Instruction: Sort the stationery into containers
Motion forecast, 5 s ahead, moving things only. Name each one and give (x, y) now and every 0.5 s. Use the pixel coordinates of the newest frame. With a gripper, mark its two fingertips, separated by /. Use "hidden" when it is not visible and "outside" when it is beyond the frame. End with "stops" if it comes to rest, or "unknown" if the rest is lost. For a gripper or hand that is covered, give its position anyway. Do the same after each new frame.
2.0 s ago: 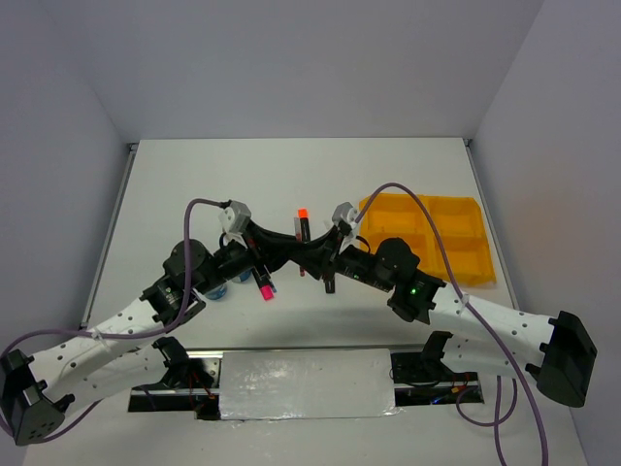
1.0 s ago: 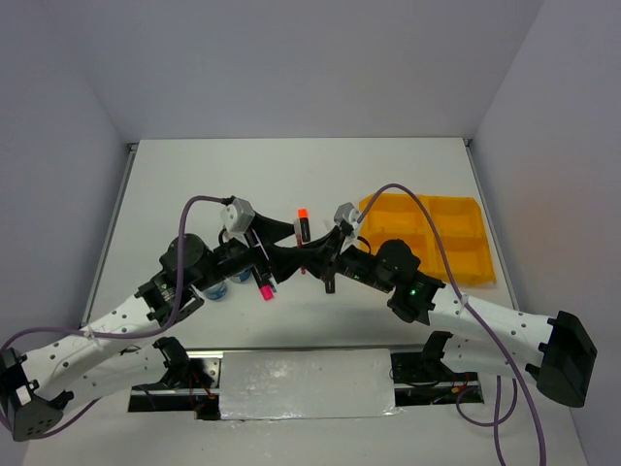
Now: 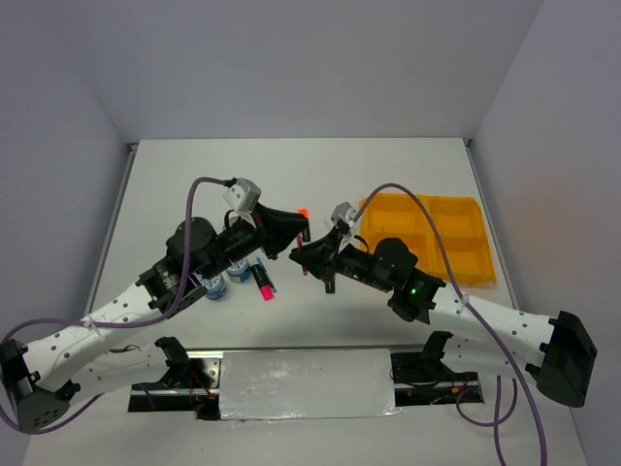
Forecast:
red pen: (301, 249) (293, 236) (295, 234) (298, 232) (333, 221) (386, 219) (399, 250) (389, 252) stops
robot's left gripper: (303, 218)/(306, 221) (296, 206)/(299, 208) (292, 208)/(295, 210) (289, 210)/(292, 211) (243, 190)/(279, 187) (209, 236)/(246, 236) (199, 257)/(235, 260) (197, 258)/(233, 261) (200, 261)/(237, 257) (260, 263)/(288, 252) (273, 262)/(283, 258)
robot's right gripper: (290, 253)/(291, 251) (284, 237)/(286, 236) (283, 235)/(284, 233) (285, 243)/(286, 241) (298, 223)/(299, 221) (385, 214)/(387, 215) (406, 241)/(407, 243) (396, 236)/(412, 254) (366, 213)/(396, 227) (359, 213)/(393, 218) (367, 213)/(402, 217)

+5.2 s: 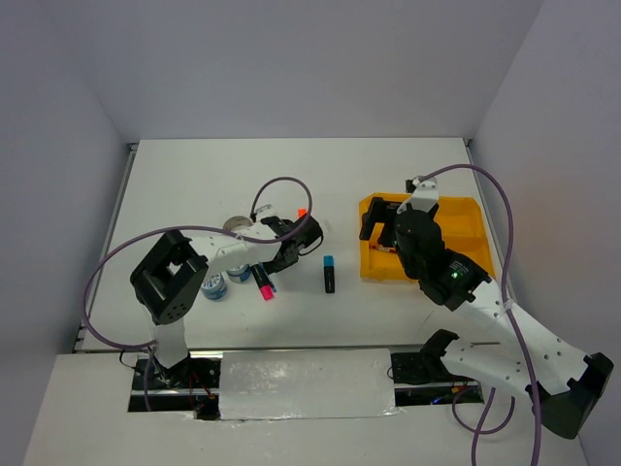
blue pen: (267, 275) (267, 275) (267, 276) (271, 273) (271, 268) (268, 259) (246, 262) (236, 271) (242, 275) (273, 266) (301, 256)
clear pen cap: (328, 226) (328, 226) (328, 226) (328, 226) (328, 226) (328, 226) (328, 226) (328, 227) (328, 228) (340, 211) (342, 204)
robot's left gripper: (269, 266)/(281, 261) (264, 274)/(275, 269) (263, 276)/(273, 271) (264, 279)/(274, 274) (271, 274)/(273, 273) (273, 263)/(275, 262) (242, 267)/(244, 267) (234, 282)/(236, 284) (236, 281)/(238, 283) (278, 271)/(280, 272) (300, 260)/(302, 262)
robot's right gripper: (366, 214)/(401, 217) (364, 217)/(399, 219) (362, 217)/(396, 219) (360, 217)/(394, 218) (355, 216)/(387, 215) (327, 216)/(357, 213) (317, 219)/(338, 213) (321, 225)/(330, 222) (327, 223)/(327, 223) (341, 195)/(341, 195) (344, 203)/(344, 203)

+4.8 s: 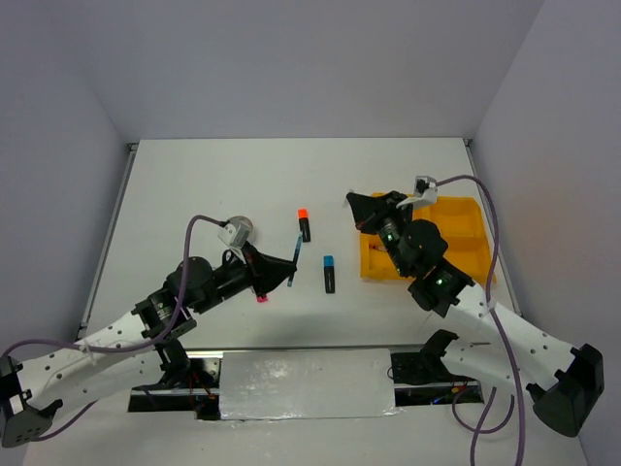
blue pen: (295, 259) (305, 255) (307, 255) (308, 256) (308, 256) (306, 256) (305, 255) (304, 251) (298, 246) (286, 239) (247, 234)
clear pen cap: (348, 198) (334, 210) (318, 216) (316, 216) (314, 216) (313, 218) (311, 220) (308, 221) (307, 221) hidden (365, 317)
robot's left gripper: (293, 264)/(294, 265) (304, 260)/(305, 261) (306, 260)/(307, 262) (306, 261)/(307, 262) (305, 262)/(306, 263) (304, 261)/(305, 263) (304, 261)/(305, 262) (303, 259)/(304, 260) (302, 252)/(303, 254) (288, 245)/(290, 246) (248, 239)/(250, 240)
robot's right gripper: (351, 193)/(351, 193) (340, 203)/(340, 203) (322, 212)/(322, 212) (319, 210)/(319, 210) (317, 212)/(317, 212) (317, 212)/(317, 212) (315, 217)/(315, 217) (314, 219)/(314, 219) (310, 225)/(310, 225) (325, 224)/(325, 224) (328, 235)/(353, 234)

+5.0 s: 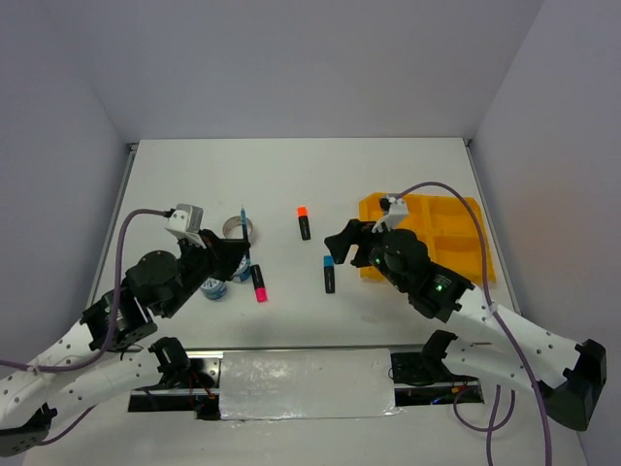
blue pen: (245, 234) (227, 257) (231, 269) (237, 274) (240, 275) (242, 276) (250, 275) (268, 273) (273, 270) stops
clear pen cap: (365, 317) hidden hidden hidden hidden hidden hidden (296, 229) (280, 226) (278, 229) (276, 231)
robot's left gripper: (245, 241)/(247, 242) (222, 266)/(224, 266) (232, 277)/(234, 277) (236, 279)/(238, 280) (240, 280)/(242, 281) (242, 280)/(244, 281) (248, 279)/(250, 280) (268, 279)/(269, 280) (273, 276)/(274, 277) stops
robot's right gripper: (327, 239)/(353, 237) (343, 306)/(373, 300) (354, 328)/(385, 317) (347, 327)/(375, 314) (351, 327)/(370, 318) (363, 321)/(363, 321) (343, 293)/(343, 293) (296, 221)/(296, 221) (284, 221)/(284, 221) (277, 229)/(277, 229) (277, 228)/(277, 228)

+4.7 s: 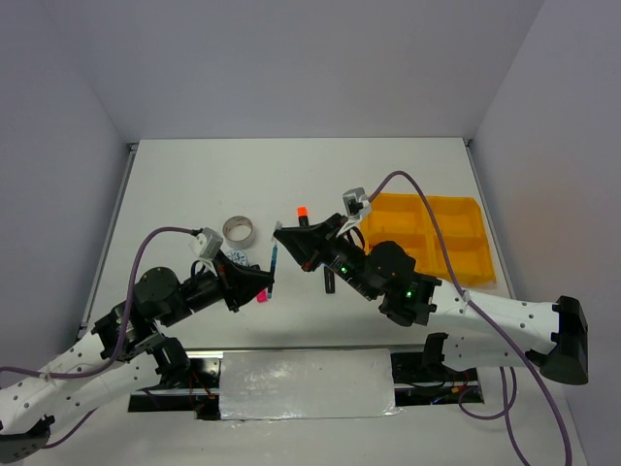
blue pen: (273, 269) (272, 269) (271, 268) (268, 266) (266, 265) (265, 262) (267, 258) (268, 255) stops
robot's left gripper: (272, 276)/(273, 277) (272, 276)/(273, 277) (270, 276)/(271, 278) (267, 274)/(269, 275) (266, 273)/(267, 274) (264, 269)/(265, 271) (266, 266)/(267, 267) (269, 261)/(270, 263) (269, 261)/(271, 263) (268, 259)/(269, 261) (270, 252)/(283, 270)
robot's right gripper: (277, 229)/(277, 229) (278, 227)/(278, 227) (275, 231)/(275, 231) (273, 233)/(273, 233) (270, 236)/(270, 236) (268, 235)/(268, 235) (269, 232)/(269, 232) (268, 234)/(272, 230) (263, 240)/(271, 234) (263, 243)/(265, 242) (263, 244)/(264, 243)

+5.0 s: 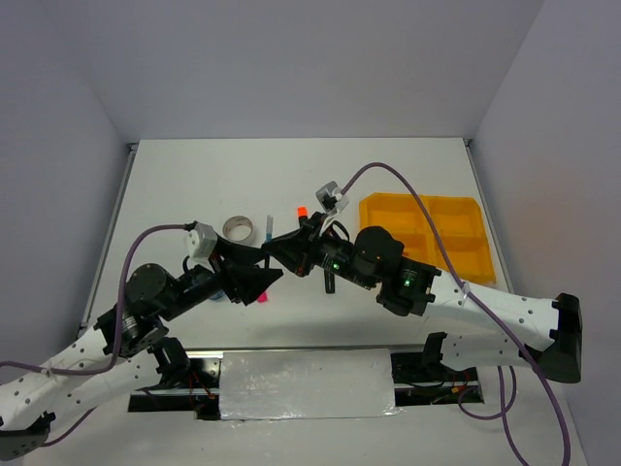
blue pen: (267, 252) (268, 255) (264, 257) (269, 262) (272, 266) (272, 266) (271, 266) (275, 263) (279, 264) (284, 268) (288, 263)
clear pen cap: (269, 225) (270, 227) (265, 230) (271, 236) (275, 240) (275, 240) (275, 240) (279, 238) (279, 243) (286, 248) (285, 244)
robot's left gripper: (270, 252)/(283, 270) (278, 259)/(280, 262) (275, 261)/(276, 264) (280, 268)/(281, 271) (281, 269)/(283, 272) (282, 269)/(283, 273) (280, 269)/(282, 272) (282, 265)/(284, 268) (286, 267)/(288, 270) (293, 270)/(294, 273) (295, 262)/(297, 266)
robot's right gripper: (263, 244)/(264, 243) (265, 245)/(266, 244) (263, 264)/(275, 244) (266, 242)/(277, 221) (264, 246)/(268, 234) (265, 241)/(268, 234) (266, 239)/(267, 237) (268, 238)/(269, 236) (267, 244)/(268, 242) (278, 248)/(279, 246) (282, 259)/(289, 246)

